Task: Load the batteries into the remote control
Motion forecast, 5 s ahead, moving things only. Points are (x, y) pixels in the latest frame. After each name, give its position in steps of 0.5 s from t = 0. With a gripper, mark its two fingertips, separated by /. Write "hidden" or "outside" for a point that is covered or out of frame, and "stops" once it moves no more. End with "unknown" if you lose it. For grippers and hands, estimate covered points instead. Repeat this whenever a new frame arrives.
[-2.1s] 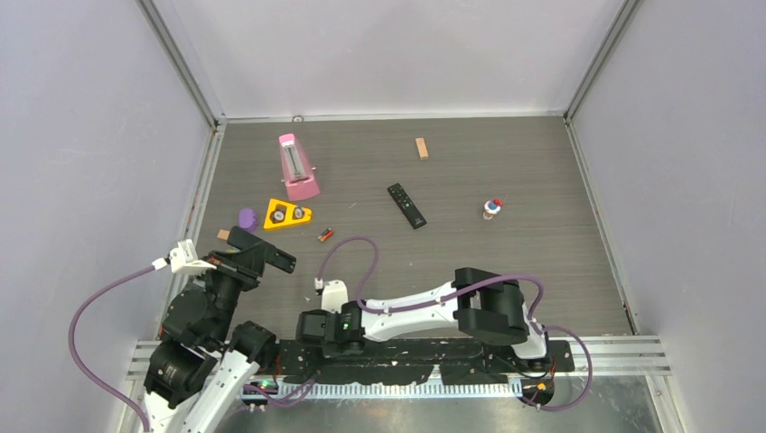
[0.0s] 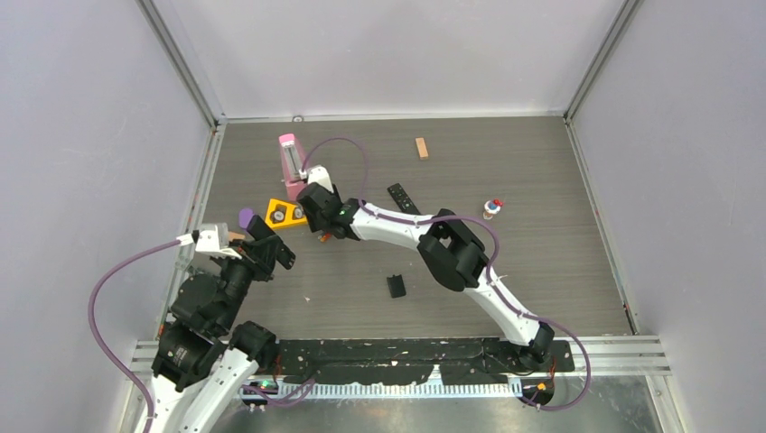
black remote with open battery compartment: (270, 242) (279, 244) (286, 246) (288, 248) (288, 250) (291, 251) (312, 255) (332, 258) stops
red and orange battery: (326, 238) (336, 249) (349, 261) (362, 274) (368, 281) (374, 282) (383, 262) (367, 256) (349, 270) (348, 275) (348, 276)
black and orange battery: (323, 236) (333, 247) (343, 259) (351, 269) (353, 274) (354, 274) (356, 272) hidden hidden hidden hidden
robot's left gripper: (272, 235)/(276, 235) (282, 236)/(286, 236) (288, 238)/(291, 238) (289, 241)/(293, 241) (289, 242)/(292, 242) (291, 243)/(294, 243) (315, 249)/(318, 250) (342, 251)/(343, 251) stops
robot's right gripper: (316, 219)/(332, 212) (326, 236)/(336, 227) (345, 250)/(356, 240) (359, 267)/(371, 266) (368, 278)/(376, 279) (374, 276)/(375, 277) (387, 257)/(389, 256) (362, 259)/(364, 257) (345, 276)/(347, 274) (349, 279)/(350, 277) (345, 284)/(351, 275)

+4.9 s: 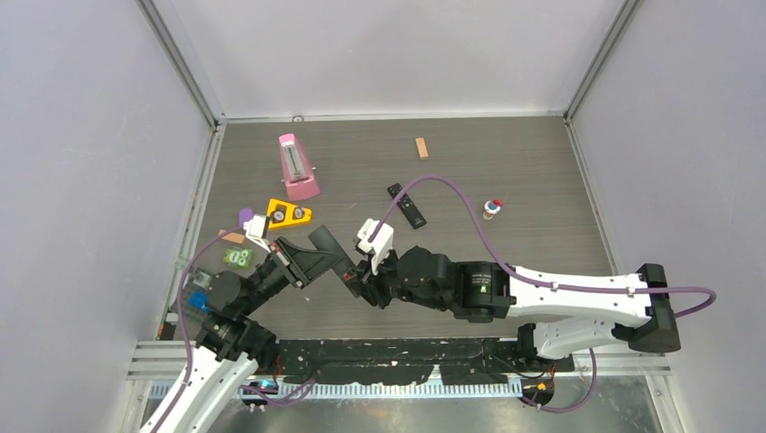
robot's right gripper: (347, 283)/(351, 277) (341, 276)/(351, 264) (350, 259)/(378, 244) (336, 272)/(360, 261) (340, 275)/(349, 272) (339, 276)/(346, 273) (342, 274)/(358, 266) (347, 268)/(357, 265) (348, 269)/(352, 267) (346, 268)/(353, 266) (346, 269)/(360, 266)

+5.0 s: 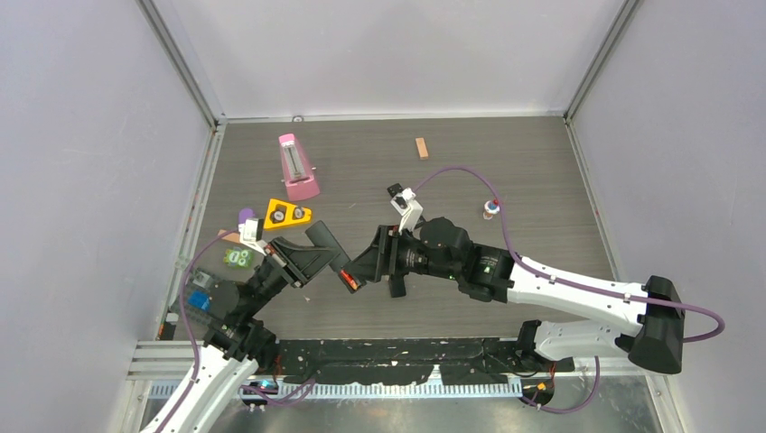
black remote with open battery compartment: (335, 257) (334, 256) (332, 256) (331, 256) (331, 256) (329, 254) (329, 255) (323, 255) (306, 259) (292, 263) (292, 264)
red and orange battery: (348, 280) (349, 280) (348, 281) (346, 281) (346, 279) (345, 277) (342, 278) (338, 276) (321, 277) (306, 281) (306, 282)
robot's left gripper: (338, 246)/(337, 246) (337, 246)/(337, 246) (336, 245)/(335, 245) (333, 244)/(332, 245) (333, 244)/(332, 244) (333, 243)/(332, 244) (333, 243)/(333, 243) (329, 244)/(329, 244) (294, 251)/(296, 249) stops
robot's right gripper: (346, 269)/(360, 266) (339, 270)/(354, 266) (338, 271)/(340, 271) (334, 274)/(346, 270) (344, 268)/(357, 263) (348, 270)/(355, 267) (345, 273)/(349, 271) (348, 273)/(364, 267) (347, 269)/(369, 266) (347, 275)/(362, 275) (350, 272)/(362, 273)

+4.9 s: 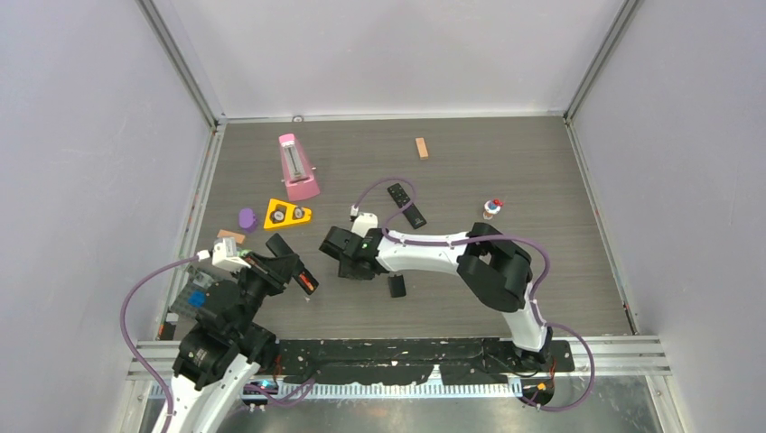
black remote with open battery compartment: (292, 264) (292, 264) (300, 267) (334, 265) stops
red and orange battery: (306, 282) (306, 282) (312, 286) (344, 285) (354, 282) stops
robot's left gripper: (292, 255)/(294, 254) (292, 255)/(295, 254) (301, 258)/(303, 257) (340, 257)/(341, 256) (346, 251)/(346, 250) stops
robot's right gripper: (347, 272)/(359, 273) (354, 268)/(360, 269) (367, 272)/(369, 272) (383, 269)/(384, 268) (364, 280)/(365, 279) (359, 280)/(361, 279) (356, 283)/(364, 278) (364, 278)/(384, 270) (366, 284)/(377, 278) (363, 285)/(373, 279) (358, 287)/(373, 279)

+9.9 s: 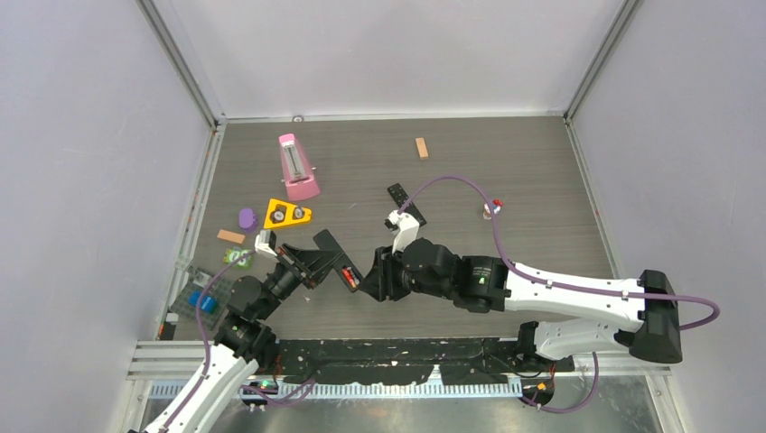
red and orange battery: (348, 278) (349, 278) (349, 279) (347, 281) (343, 279) (343, 288) (345, 296) stops
black and orange battery: (353, 278) (354, 276) (354, 278) (352, 280) (348, 278) (348, 288) (350, 296) (348, 298) (348, 298) hidden hidden
robot's left gripper: (340, 251)/(340, 249) (340, 250)/(339, 248) (340, 251)/(340, 250) (338, 251)/(339, 250) (333, 247)/(334, 247) (338, 253)/(339, 254) (346, 262)/(346, 263) stops
robot's right gripper: (361, 284)/(371, 280) (364, 282)/(372, 280) (364, 285)/(366, 284) (362, 287)/(365, 287) (369, 294)/(376, 291) (349, 287)/(367, 272) (347, 294)/(355, 283) (347, 295)/(350, 291) (347, 296)/(350, 292) (341, 304)/(351, 292) (336, 302)/(337, 300)

